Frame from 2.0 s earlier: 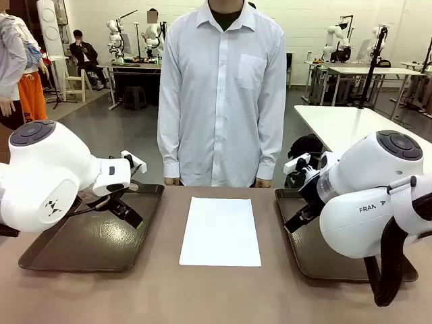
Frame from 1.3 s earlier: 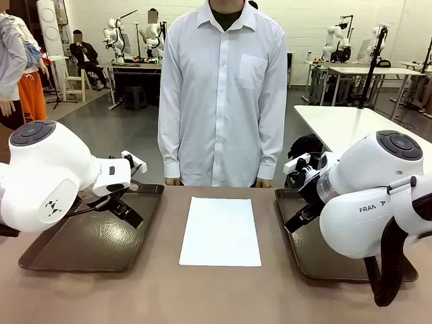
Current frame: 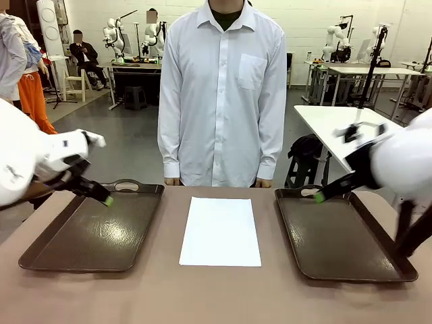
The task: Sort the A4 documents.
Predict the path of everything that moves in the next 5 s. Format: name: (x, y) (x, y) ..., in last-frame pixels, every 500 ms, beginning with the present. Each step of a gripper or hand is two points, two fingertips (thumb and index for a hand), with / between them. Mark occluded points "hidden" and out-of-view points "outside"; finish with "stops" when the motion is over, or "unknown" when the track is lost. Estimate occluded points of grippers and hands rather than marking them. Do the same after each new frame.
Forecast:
white A4 sheet: (220, 230) (220, 230) (220, 230) (220, 230) (220, 230) (220, 230) (220, 230) (220, 230) (212, 223) (212, 206) (219, 184)
white A4 sheet: (220, 230) (220, 230) (220, 230) (220, 230) (220, 230) (220, 230) (220, 230) (220, 230) (216, 226) (213, 223) (213, 223)
hand on the left: (178, 186)/(172, 187) (178, 186)/(172, 187) (178, 186)/(172, 187) (178, 185)/(172, 186) (177, 185)/(172, 186) (177, 185)/(171, 186) (183, 190)/(174, 192) (199, 204)/(181, 205) (191, 200)/(181, 200) (190, 186)/(184, 187) (197, 168)/(190, 170)
hand on the right: (257, 187)/(262, 188) (257, 187)/(262, 188) (257, 187)/(262, 188) (257, 186)/(261, 188) (256, 186)/(261, 188) (256, 186)/(261, 188) (254, 184)/(259, 186) (249, 179)/(253, 182) (245, 176)/(249, 179) (246, 171)/(250, 175) (248, 165)/(255, 169)
robot's left gripper: (112, 201)/(88, 193) (63, 180)/(45, 176) (61, 172)/(46, 167) (57, 173)/(43, 168) stops
robot's right gripper: (339, 190)/(316, 199) (421, 170)/(404, 176) (425, 167)/(408, 174) (419, 170)/(402, 177) stops

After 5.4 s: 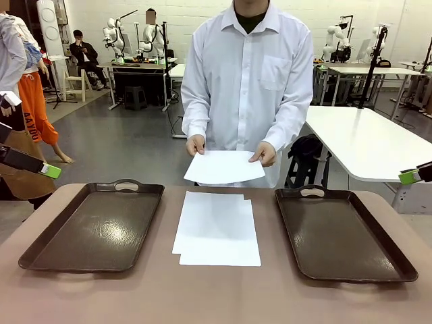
white A4 sheet: (225, 167) (220, 165) (208, 166) stops
hand on the left: (203, 153)/(196, 157) (198, 153)/(191, 157) (186, 155)/(179, 159) (189, 154)/(181, 158) (191, 154)/(184, 157) (191, 154)/(183, 157) (188, 154)/(180, 157) stops
hand on the right: (250, 161)/(259, 165) (245, 159)/(254, 163) (233, 157)/(242, 162) (270, 173)/(285, 180) (307, 188)/(327, 198) (327, 196)/(351, 207) (323, 193)/(347, 203) (319, 190)/(342, 200) stops
robot's right gripper: (419, 171)/(402, 179) (419, 171)/(402, 179) (419, 171)/(402, 179) (419, 171)/(402, 179) (419, 171)/(402, 179) (419, 171)/(402, 179) (419, 171)/(402, 179) (413, 174)/(397, 180) (351, 173)/(343, 165) (295, 171)/(288, 151) (265, 171)/(264, 146)

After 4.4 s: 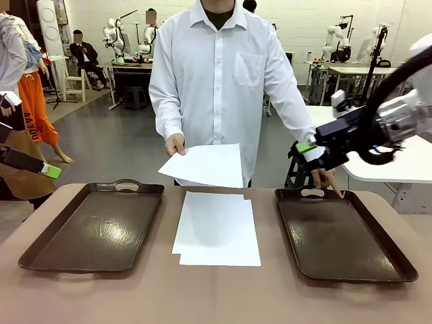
white A4 sheet: (207, 164) (209, 164) (209, 165) (204, 165) (205, 166) (207, 168) (210, 167) (211, 166) (211, 166) (209, 169) (211, 176)
robot's right gripper: (303, 169)/(296, 150) (271, 171)/(268, 147) (245, 175)/(244, 150) (241, 178)/(237, 154) (243, 175)/(239, 152) (233, 173)/(231, 149) (231, 171)/(229, 154) (228, 166)/(227, 160) stops

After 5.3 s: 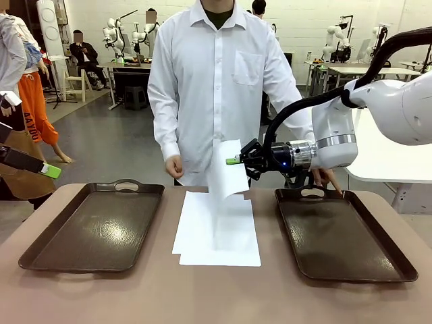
white A4 sheet: (223, 186) (219, 181) (221, 181) (259, 188) (299, 193) (309, 208) (315, 222) (324, 227) (332, 229) stops
hand on the left: (180, 171)/(178, 178) (169, 183)/(165, 184) stops
hand on the right: (319, 186)/(342, 195) (318, 186)/(341, 194) (317, 185)/(340, 193) (317, 183)/(341, 192) (317, 181)/(340, 190) (316, 179)/(339, 188) (316, 179)/(339, 187) stops
robot's right gripper: (228, 163)/(228, 163) (228, 163)/(228, 163) (230, 163)/(230, 163) (269, 167)/(269, 167) (307, 171)/(307, 170) (315, 186)/(315, 186) (324, 205)/(324, 205) (336, 213)/(336, 213) (346, 220)/(346, 220) (345, 215)/(345, 215) (350, 220)/(342, 212)

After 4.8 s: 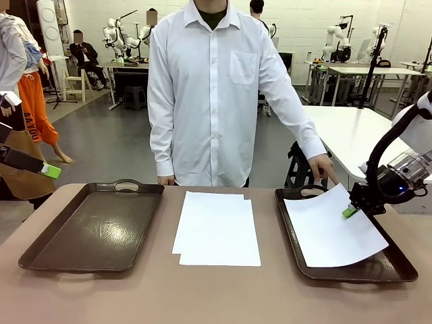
hand on the right: (318, 180)/(339, 185) (316, 174)/(337, 183) (267, 172)/(273, 178) (252, 179)/(256, 184) (252, 181)/(256, 186) (252, 182)/(256, 186) (251, 182)/(255, 187) stops
robot's right gripper: (348, 219)/(344, 214) (355, 219)/(342, 207) (369, 220)/(349, 204) (369, 220)/(349, 204) (370, 220)/(349, 204) (370, 220)/(349, 204) (388, 193)/(365, 185) (429, 163)/(416, 157) (425, 172)/outside (427, 164)/(431, 161) (424, 166)/(430, 163)

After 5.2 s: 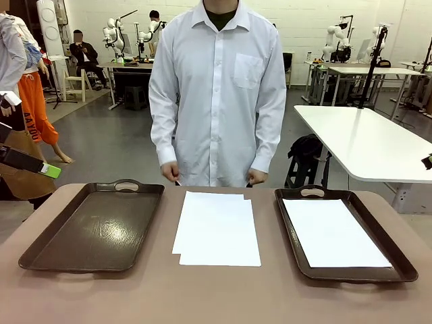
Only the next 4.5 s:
white A4 sheet: (213, 223) (210, 222) (196, 215) (210, 177) (220, 159) (221, 159) (221, 157) (222, 156) stops
hand on the left: (177, 176)/(173, 181) (190, 183)/(179, 192) (180, 188)/(171, 188) (191, 158)/(182, 161) (198, 146)/(189, 151) (198, 146)/(189, 152) (197, 147)/(189, 152) stops
hand on the right: (249, 177)/(252, 183) (239, 169)/(242, 173) (239, 174)/(241, 178) (238, 161)/(244, 168) (242, 154)/(252, 158) (243, 153)/(254, 157) (243, 152)/(253, 156) (242, 150)/(253, 154) (249, 152)/(254, 157) (302, 175)/(313, 186)

